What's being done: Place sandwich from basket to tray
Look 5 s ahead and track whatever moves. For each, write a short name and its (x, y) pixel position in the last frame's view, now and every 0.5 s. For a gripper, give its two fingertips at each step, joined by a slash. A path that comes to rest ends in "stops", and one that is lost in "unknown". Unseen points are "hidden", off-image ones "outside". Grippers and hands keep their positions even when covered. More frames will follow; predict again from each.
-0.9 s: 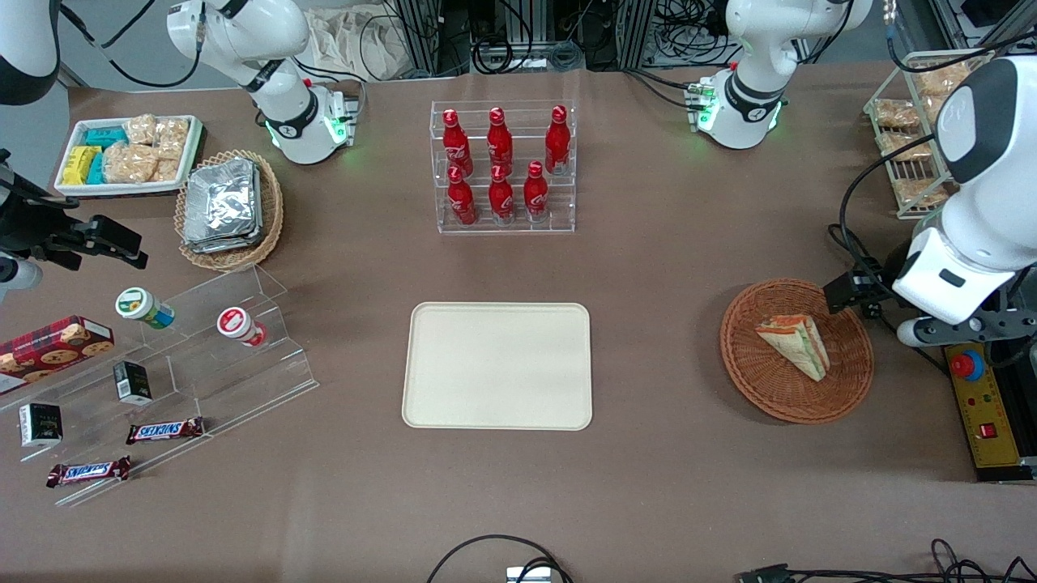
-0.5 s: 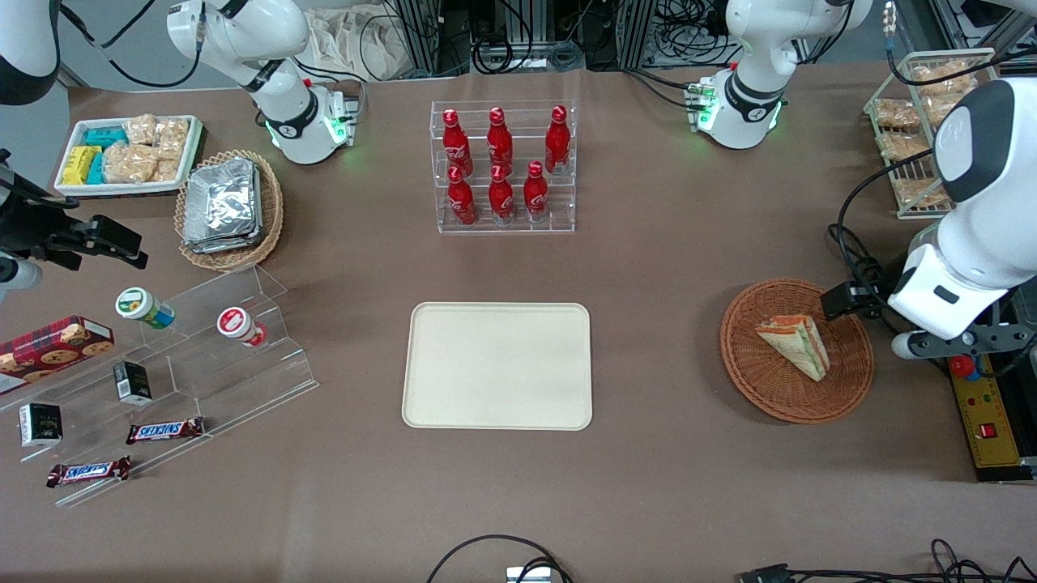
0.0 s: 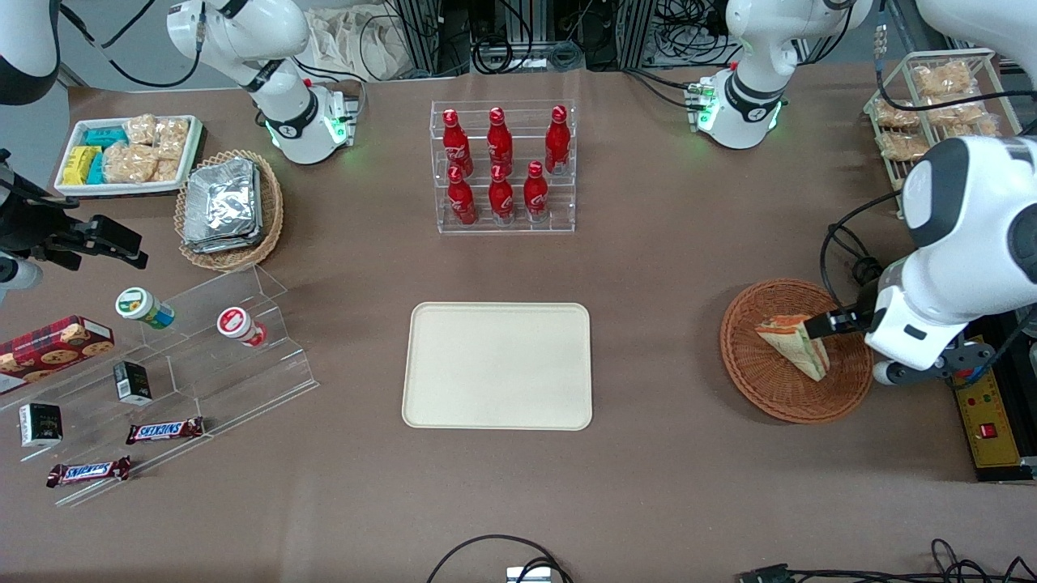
wrapped triangular sandwich: (796, 343) (796, 343) (796, 343) (796, 343) (796, 343) (807, 343) (777, 349) (662, 364) (585, 376) (569, 373) (557, 371)
gripper: (815, 332)/(871, 318) (789, 351)/(823, 316) (797, 354)/(823, 318) (791, 345)/(815, 311) (786, 341)/(805, 315) (799, 334)/(808, 324) (788, 330)/(795, 325) (645, 338)/(653, 336) (575, 348)/(582, 347) (557, 349)/(570, 348) (547, 357)/(590, 355)

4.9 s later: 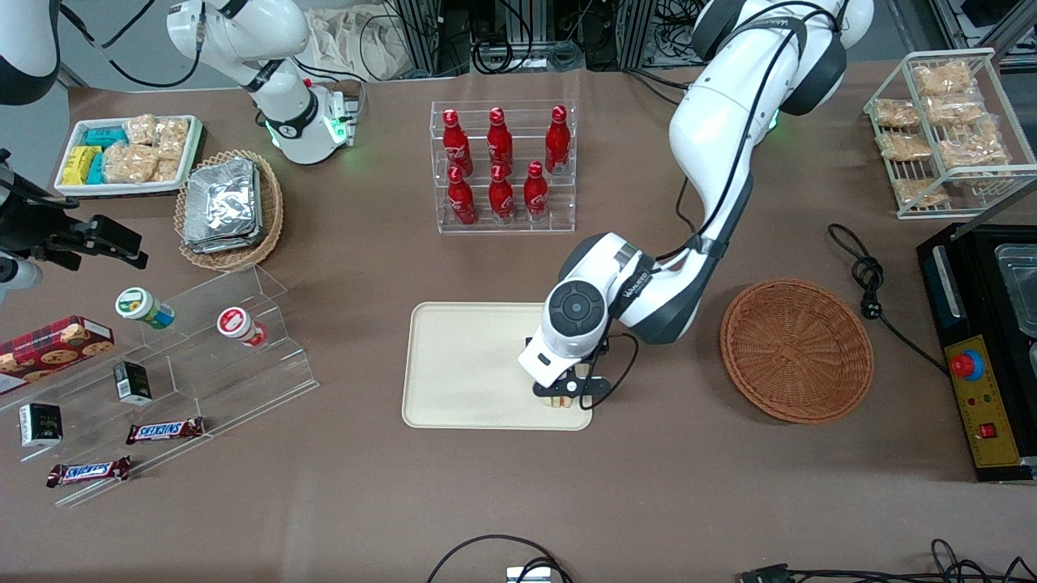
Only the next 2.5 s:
gripper: (547, 356)/(585, 354) (588, 355)/(639, 348) (608, 355)/(661, 346) (683, 359)/(738, 350) (742, 328)/(799, 321) (787, 317)/(846, 310)

